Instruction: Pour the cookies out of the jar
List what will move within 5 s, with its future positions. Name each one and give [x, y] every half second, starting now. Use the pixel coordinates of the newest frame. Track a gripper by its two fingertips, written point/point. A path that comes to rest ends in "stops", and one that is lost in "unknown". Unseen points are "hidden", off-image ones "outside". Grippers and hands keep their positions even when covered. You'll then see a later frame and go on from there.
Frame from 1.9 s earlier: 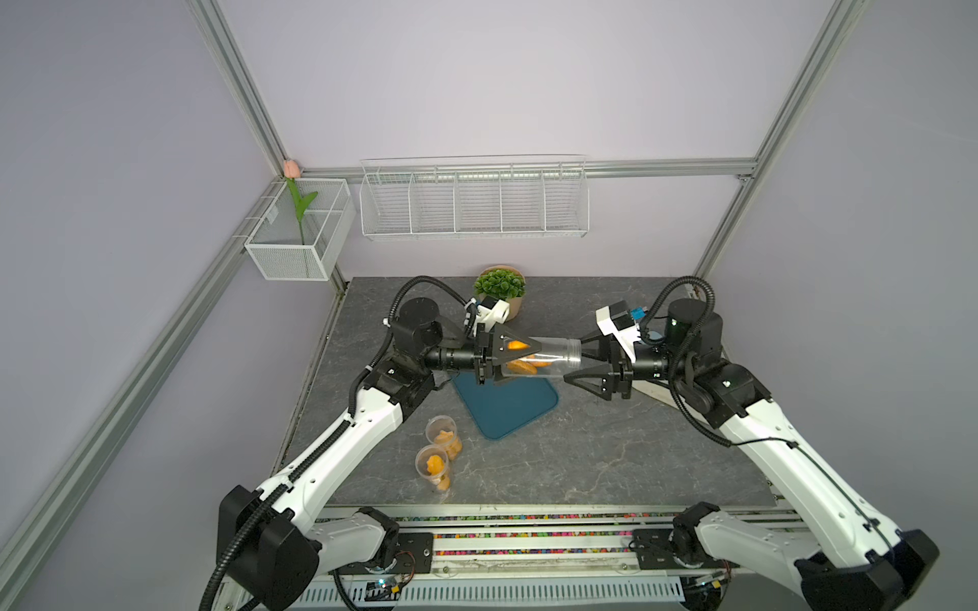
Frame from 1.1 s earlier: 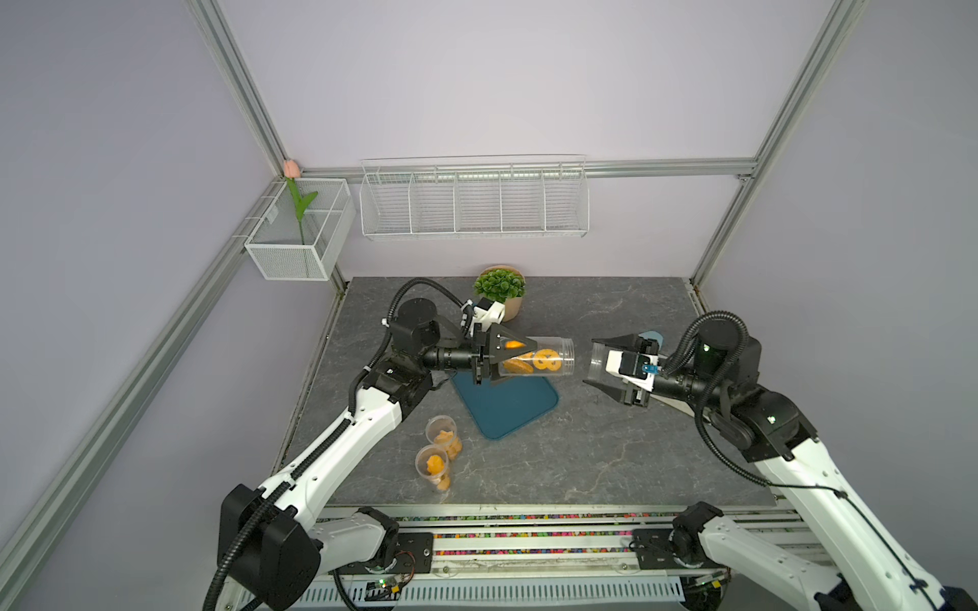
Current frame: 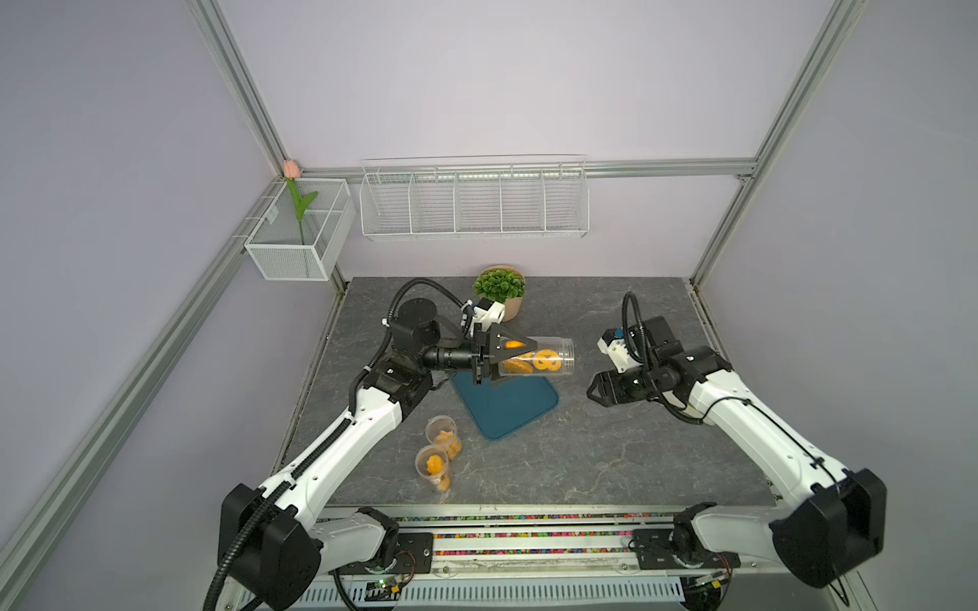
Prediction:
clear plastic jar: [535, 357] [533, 360] [528, 363] [526, 362] [525, 364] [524, 366] [521, 369] [514, 367] [505, 365] [500, 373] [497, 381]
pretzel-shaped cookie: [547, 360] [546, 364] [540, 366] [538, 364] [538, 367] [536, 369] [532, 372] [525, 369] [514, 368] [508, 377] [503, 385]
golden brown cookie: [518, 367] [516, 368] [511, 372] [509, 370] [509, 373] [507, 375] [504, 378] [499, 375] [490, 373] [486, 379] [482, 385]
orange fish-shaped cookie: [515, 348] [513, 350] [508, 354] [506, 353] [506, 355] [504, 357] [501, 361] [496, 359] [489, 357] [486, 364] [484, 370]
robot's left gripper: [531, 366]/[534, 348] [530, 368]/[533, 350] [525, 371]/[527, 354] [522, 370]/[525, 352] [522, 372]/[525, 354] [522, 374]/[524, 356] [519, 377]/[521, 360] [511, 373]/[514, 357] [503, 371]/[506, 356] [496, 379]/[503, 366] [491, 386]/[500, 375]
robot's right gripper: [589, 395]/[611, 391] [566, 381]/[588, 381] [547, 367]/[568, 367] [546, 367]/[567, 366] [546, 368]/[567, 367] [544, 371]/[572, 369] [545, 366]/[574, 365] [567, 355]/[597, 357] [578, 371]/[607, 376] [581, 383]/[611, 389] [583, 390]/[613, 396]

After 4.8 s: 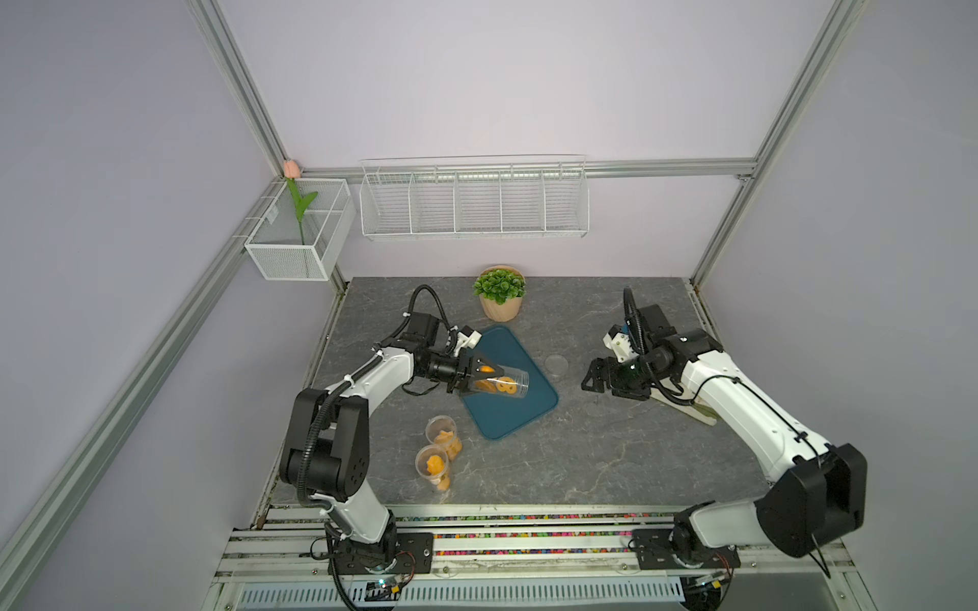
clear plastic jar: [500, 380] [493, 381] [487, 383] [481, 383] [480, 383] [476, 380] [473, 377] stops
golden brown cookie: [484, 385] [478, 386] [472, 387] [467, 388] [466, 388] [463, 385] [461, 383] stops
orange fish-shaped cookie: [486, 370] [481, 371] [475, 373] [471, 374] [470, 374] [466, 371] [464, 370] stops
robot's left gripper: [493, 386]/[502, 374] [487, 388]/[496, 376] [478, 390]/[489, 379] [472, 388]/[484, 378] [471, 388]/[483, 378] [468, 383]/[480, 373] [464, 382]/[477, 372] stops

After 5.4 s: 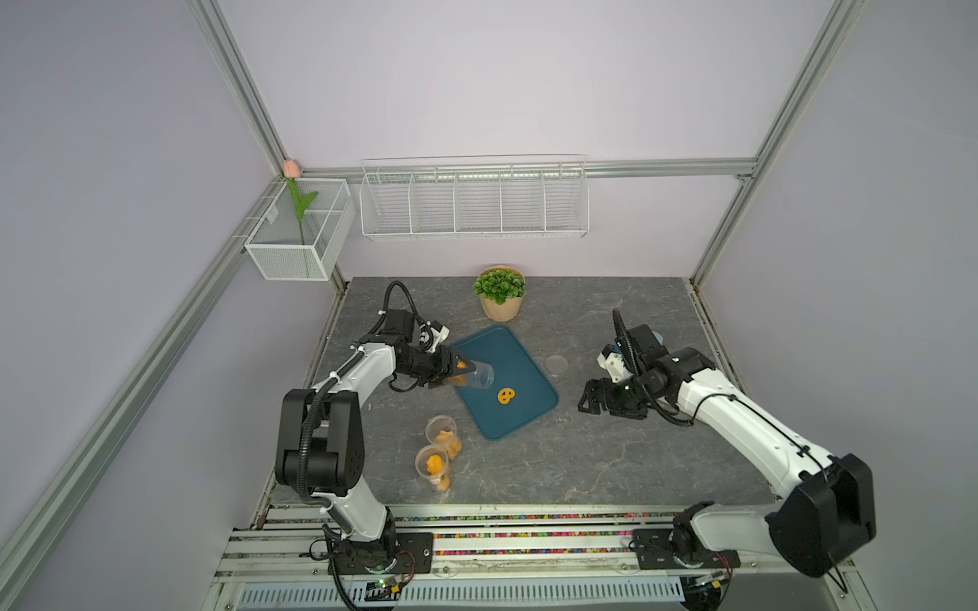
robot's right gripper: [579, 408]/[611, 412] [579, 405]/[611, 408] [577, 403]/[607, 402] [585, 408]/[612, 392] [583, 409]/[610, 394] [582, 411]/[609, 395] [581, 410]/[608, 396] [582, 410]/[609, 397] [582, 412]/[609, 399] [575, 404]/[603, 396] [560, 397]/[588, 387]

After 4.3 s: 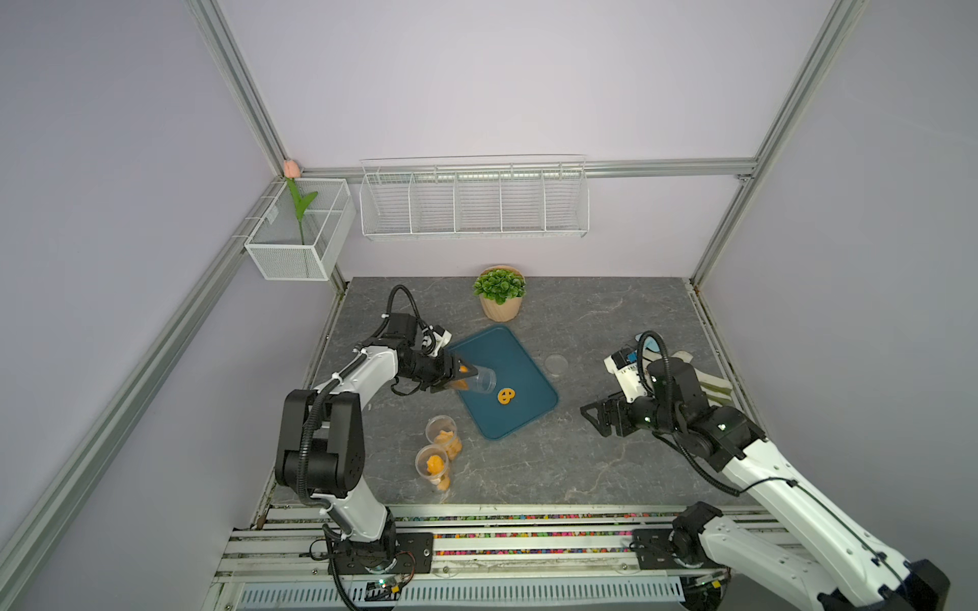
robot's left gripper: [461, 382]/[476, 373] [461, 378]/[476, 368] [463, 374]/[478, 364] [466, 371]/[481, 362] [467, 372]/[483, 364] [462, 365]/[479, 358] [454, 372]/[472, 365] [456, 371]/[473, 364] [465, 375]/[481, 368] [473, 372]/[487, 363] [474, 367]/[486, 357]
robot's right gripper: [581, 410]/[608, 399] [568, 396]/[596, 387] [552, 398]/[577, 386] [553, 388]/[580, 377] [543, 375]/[569, 363] [541, 377]/[567, 365] [546, 380]/[572, 368] [548, 385]/[574, 373] [546, 385]/[573, 375] [509, 366]/[529, 372] [495, 350]/[507, 360]

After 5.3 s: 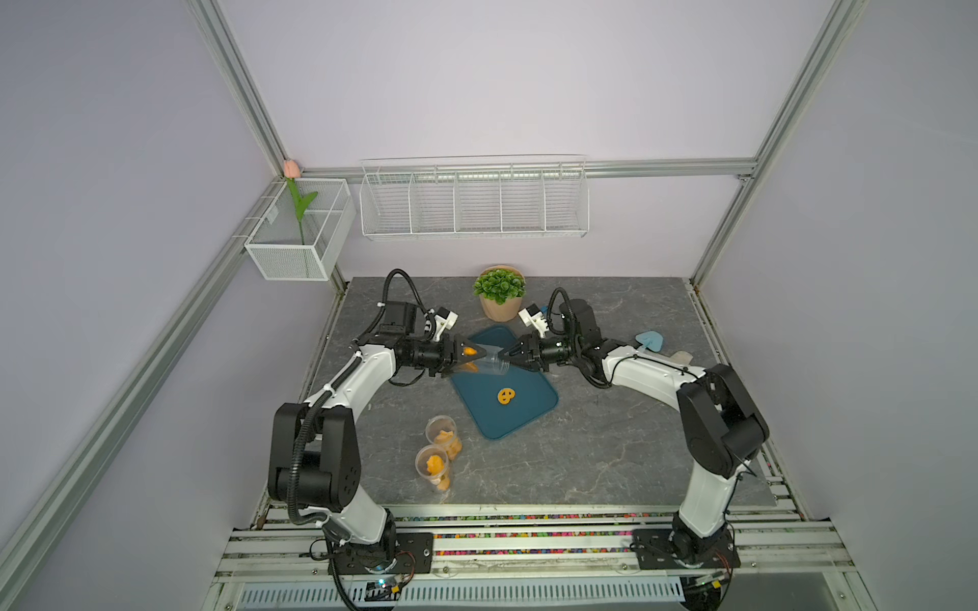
clear plastic jar: [483, 359] [481, 360] [479, 360] [479, 359] [477, 360] [476, 364] [474, 371] [468, 372] stops
robot's left gripper: [474, 364]/[485, 354] [473, 365]/[484, 351] [469, 366]/[481, 350] [467, 366]/[477, 350] [466, 365]/[475, 353] [461, 366]/[474, 356] [455, 370]/[470, 360] [443, 367]/[460, 357] [443, 369]/[462, 362] [453, 366]/[471, 358] [447, 372]/[465, 365]
robot's right gripper: [497, 355]/[501, 359] [497, 352]/[498, 354] [498, 356]/[499, 356] [503, 356]/[504, 357] [505, 359]/[511, 369] [524, 362]/[539, 368] [526, 370]/[543, 376] stops

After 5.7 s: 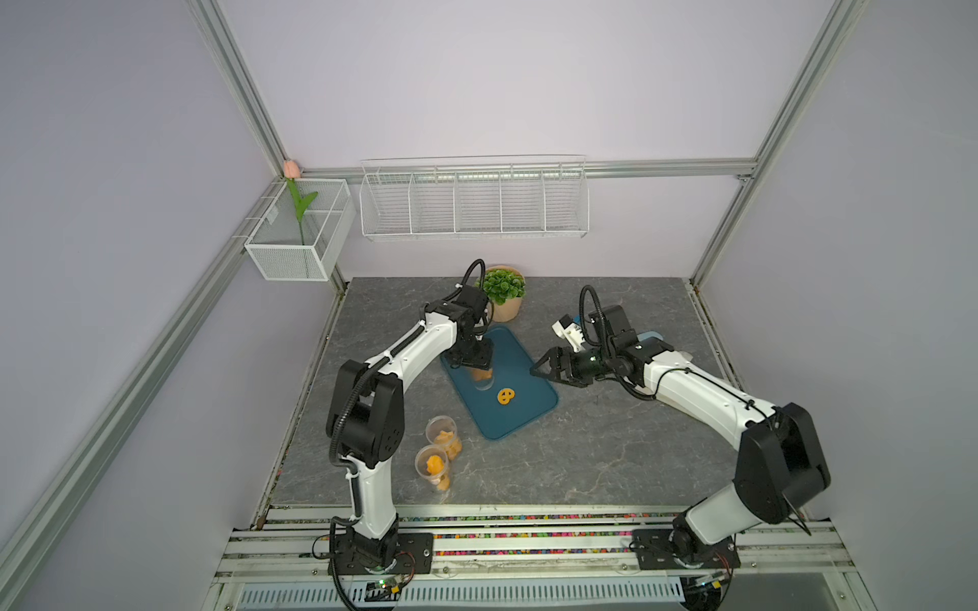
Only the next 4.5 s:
clear plastic jar: [480, 370] [468, 369] [463, 364] [466, 354] [482, 331] [495, 313] [502, 304] [514, 313] [517, 318] [518, 322]
robot's left gripper: [467, 362]/[489, 366] [457, 364]/[479, 364] [445, 368]/[460, 356] [449, 359]/[462, 347] [472, 345]/[480, 332] [487, 314]/[489, 300] [493, 311]/[493, 296] [509, 318]/[510, 304] [513, 324]/[513, 310] [513, 326]/[514, 313]
robot's right gripper: [530, 372]/[549, 378] [532, 376]/[550, 382] [529, 377]/[549, 383] [526, 378]/[547, 384] [541, 340]/[558, 349] [551, 308]/[562, 318] [532, 313]/[539, 324] [524, 310]/[529, 322] [524, 311]/[529, 324] [526, 320]/[530, 334]

